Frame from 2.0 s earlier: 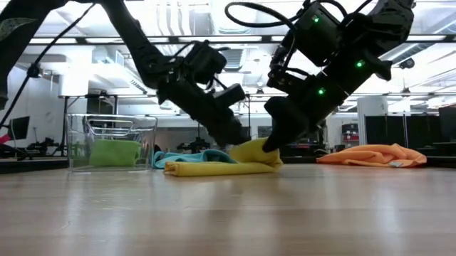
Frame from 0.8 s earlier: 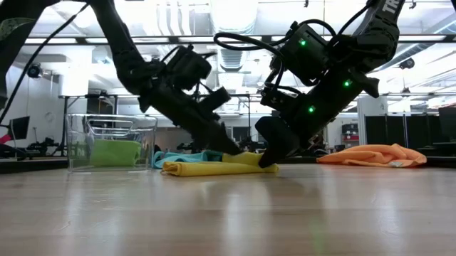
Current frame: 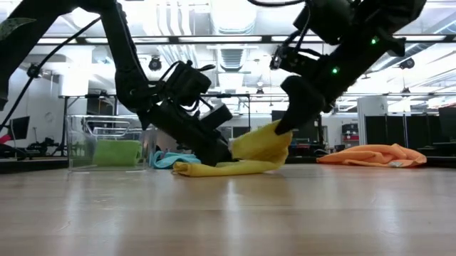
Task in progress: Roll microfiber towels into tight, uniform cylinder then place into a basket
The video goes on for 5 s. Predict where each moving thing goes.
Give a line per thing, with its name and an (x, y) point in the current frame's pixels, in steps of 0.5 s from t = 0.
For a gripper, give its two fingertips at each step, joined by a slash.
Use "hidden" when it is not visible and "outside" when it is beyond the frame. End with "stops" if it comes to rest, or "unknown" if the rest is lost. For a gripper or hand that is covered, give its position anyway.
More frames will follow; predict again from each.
yellow microfiber towel: (244, 154) (239, 159) (247, 151) (250, 156) (253, 161) (252, 162) (249, 163) (249, 162) (249, 163) stops
robot's left gripper: (238, 176)/(238, 176) (241, 168)/(241, 168) (240, 162)/(240, 162) (246, 161)/(246, 161) (243, 139)/(243, 139) (258, 155)/(258, 155) (253, 164)/(253, 164) (236, 156)/(236, 156) (239, 127)/(239, 127) (259, 152)/(259, 152) (258, 162)/(258, 162)
robot's right gripper: (278, 132)/(278, 132) (268, 144)/(269, 144) (273, 125)/(274, 125) (277, 138)/(278, 138) (277, 145)/(277, 145) (277, 147)/(278, 147) (273, 158)/(273, 158) (272, 162)/(272, 162) (275, 164)/(275, 163) stops

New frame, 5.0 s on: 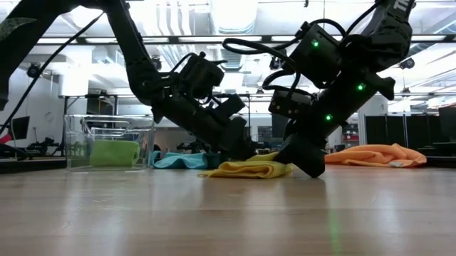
yellow microfiber towel: (250, 166) (252, 166) (254, 166) (263, 167) (273, 167) (279, 167) (278, 167) (277, 166) (270, 165) (263, 164) (261, 164)
robot's left gripper: (258, 162)/(258, 162) (257, 164)/(257, 164) (261, 160)/(261, 160) (270, 152)/(270, 152) (267, 155)/(267, 155) (281, 139)/(281, 139) (287, 149)/(287, 149) (258, 181)/(258, 181) (226, 192)/(226, 192) (224, 162)/(224, 162) (260, 132)/(260, 132)
robot's right gripper: (275, 166)/(275, 166) (296, 140)/(296, 132) (287, 130)/(288, 130) (275, 153)/(275, 153) (294, 154)/(294, 154) (291, 160)/(291, 160) (290, 159)/(290, 159) (291, 160)/(291, 160) (290, 158)/(290, 158) (288, 156)/(288, 156) (286, 154)/(286, 154)

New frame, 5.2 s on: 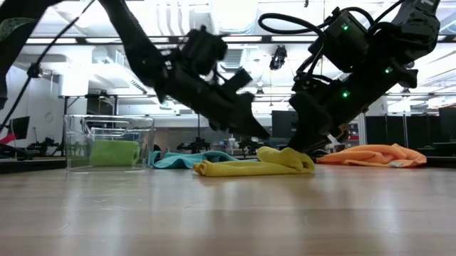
robot's left gripper: (269, 137)/(269, 137) (275, 161)/(275, 161) (267, 169)/(267, 169) (266, 170)/(266, 170) (264, 172)/(264, 172) (264, 172)/(264, 172) (264, 172)/(264, 172) (267, 163)/(267, 163) (250, 145)/(250, 145) (254, 164)/(254, 164) (256, 169)/(256, 169)
robot's right gripper: (286, 154)/(286, 154) (286, 156)/(286, 156) (297, 133)/(298, 134) (311, 162)/(318, 166) (302, 170)/(307, 170) (300, 157)/(306, 162) (299, 161)/(302, 163) (299, 165)/(299, 165) (294, 158)/(294, 158) (290, 148)/(290, 148) (286, 142)/(286, 142)

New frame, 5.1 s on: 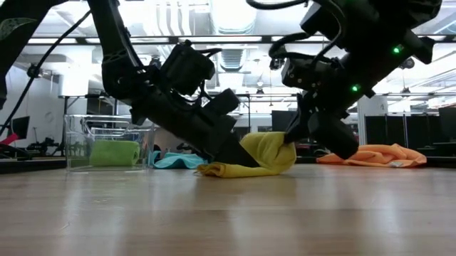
yellow microfiber towel: (255, 157) (252, 158) (249, 159) (244, 160) (240, 161) (233, 161) (233, 161) (239, 156) (236, 158) (233, 159) (230, 161)
robot's left gripper: (257, 168)/(257, 168) (258, 166)/(258, 166) (258, 167)/(258, 167) (249, 168)/(249, 168) (251, 161)/(251, 161) (251, 168)/(251, 168) (219, 173)/(219, 173) (223, 173)/(223, 173) (221, 170)/(221, 170) (227, 128)/(227, 128) (244, 141)/(244, 141)
robot's right gripper: (283, 140)/(283, 140) (272, 138)/(272, 138) (261, 143)/(261, 143) (263, 153)/(263, 153) (260, 149)/(260, 149) (259, 147)/(259, 147) (262, 148)/(262, 148) (259, 148)/(259, 148) (254, 147)/(254, 147) (254, 154)/(254, 154) (254, 154)/(254, 154)

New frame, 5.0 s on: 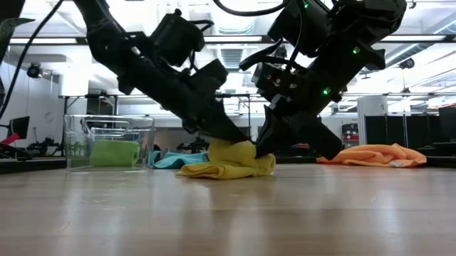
robot's left gripper: (244, 141)/(244, 141) (234, 154)/(234, 154) (227, 161)/(227, 161) (225, 163)/(225, 163) (225, 163)/(225, 163) (225, 161)/(225, 161) (226, 126)/(226, 126) (240, 153)/(240, 153) (226, 161)/(226, 161) (222, 128)/(222, 128) (251, 149)/(251, 149)
robot's right gripper: (254, 154)/(254, 154) (254, 155)/(254, 155) (256, 150)/(256, 149) (279, 136)/(275, 130) (247, 128)/(247, 128) (235, 169)/(235, 169) stops

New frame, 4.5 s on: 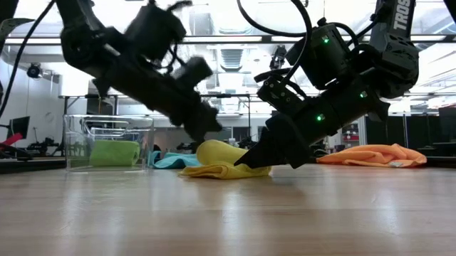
yellow microfiber towel: (224, 162) (224, 164) (225, 167) (227, 167) (229, 167) stops
robot's left gripper: (222, 128)/(222, 128) (251, 149)/(251, 149) (229, 162)/(229, 162) (227, 121)/(227, 121) (235, 159)/(235, 159) (236, 171)/(236, 171) stops
robot's right gripper: (238, 170)/(238, 170) (237, 170)/(237, 170) (237, 169)/(237, 169) (237, 169)/(237, 169) (236, 168)/(236, 168) (251, 129)/(251, 129) (252, 159)/(252, 159) (286, 169)/(286, 169) (292, 166)/(292, 165) (279, 156)/(283, 156) (271, 169)/(276, 168)

